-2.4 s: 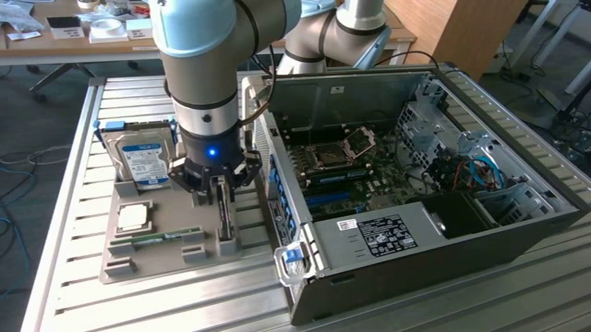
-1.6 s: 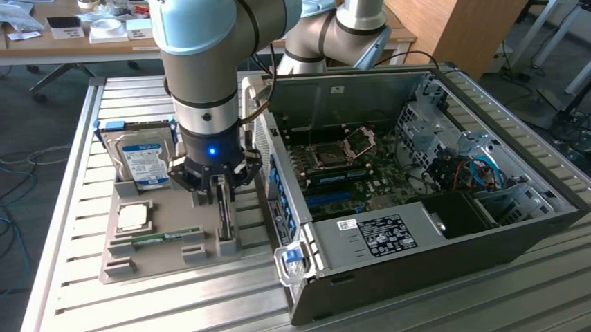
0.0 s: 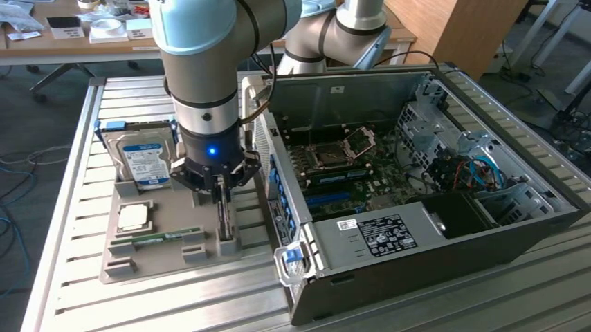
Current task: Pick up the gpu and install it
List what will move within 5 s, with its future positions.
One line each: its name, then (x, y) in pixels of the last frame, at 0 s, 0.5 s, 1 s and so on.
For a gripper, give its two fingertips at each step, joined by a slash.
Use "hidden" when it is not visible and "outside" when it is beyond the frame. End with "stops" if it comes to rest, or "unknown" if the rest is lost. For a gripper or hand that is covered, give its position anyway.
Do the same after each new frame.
graphics card: (223, 207) (223, 207) (223, 207) (223, 207) (223, 204) (223, 202) (223, 199) (223, 196) (222, 190) (221, 183) (220, 175)
gripper: (227, 198)/(217, 199) (227, 198)/(217, 199) (227, 198)/(217, 199) (227, 198)/(217, 200) (227, 198)/(217, 199) (227, 196)/(217, 198) (227, 192)/(216, 194) (226, 187)/(215, 188) (225, 181)/(215, 183) (225, 175)/(214, 176) (224, 168)/(213, 170)

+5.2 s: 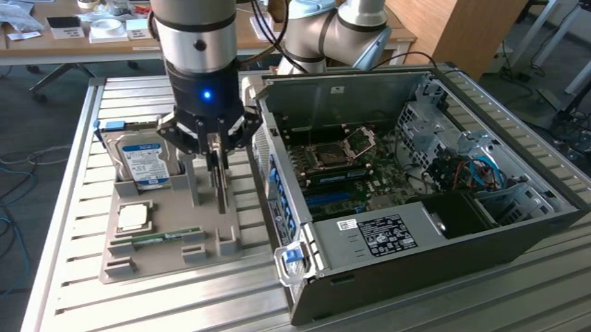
graphics card: (220, 172) (219, 164) (218, 158) (218, 153) (217, 147) (216, 139) (215, 131) (214, 124) (214, 119) stops
gripper: (224, 165)/(212, 167) (223, 158)/(211, 159) (222, 152)/(210, 153) (222, 148)/(210, 149) (222, 142)/(209, 143) (221, 133)/(208, 134) (220, 125)/(207, 126) (220, 119)/(206, 120) (219, 113)/(206, 114) stops

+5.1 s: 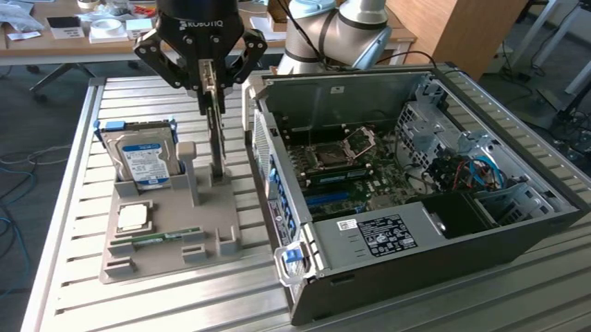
graphics card: (213, 116) (217, 115) (222, 114) (227, 112) (230, 110) (240, 109) (251, 108) (262, 107) (274, 106) (287, 105) (300, 104)
gripper: (219, 111)/(205, 112) (223, 110)/(209, 112) (228, 109)/(214, 111) (230, 107)/(217, 108) (234, 105)/(220, 106) (242, 104)/(229, 105) (253, 102)/(239, 104) (264, 101)/(251, 102) (276, 100)/(263, 101) (288, 99)/(275, 100) (301, 97)/(289, 98)

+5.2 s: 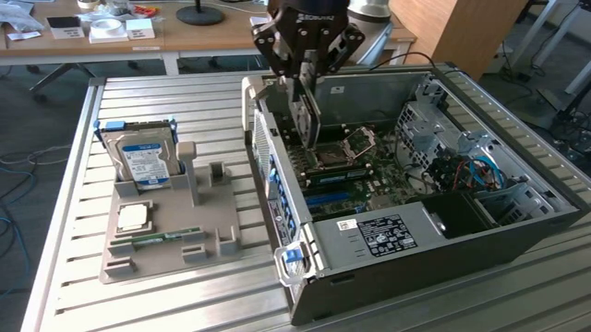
graphics card: (305, 103) (317, 103) (330, 102) (344, 101) (356, 99) (368, 98) (380, 96) (392, 95) (403, 94) (414, 93) (426, 92)
gripper: (306, 97)/(294, 98) (319, 96)/(307, 97) (333, 94)/(322, 95) (347, 93)/(335, 94) (359, 92)/(348, 92) (372, 90)/(362, 91) (386, 89)/(375, 90) (399, 88)/(389, 89) (411, 86)/(402, 87) (424, 85)/(414, 86) (436, 84)/(427, 85)

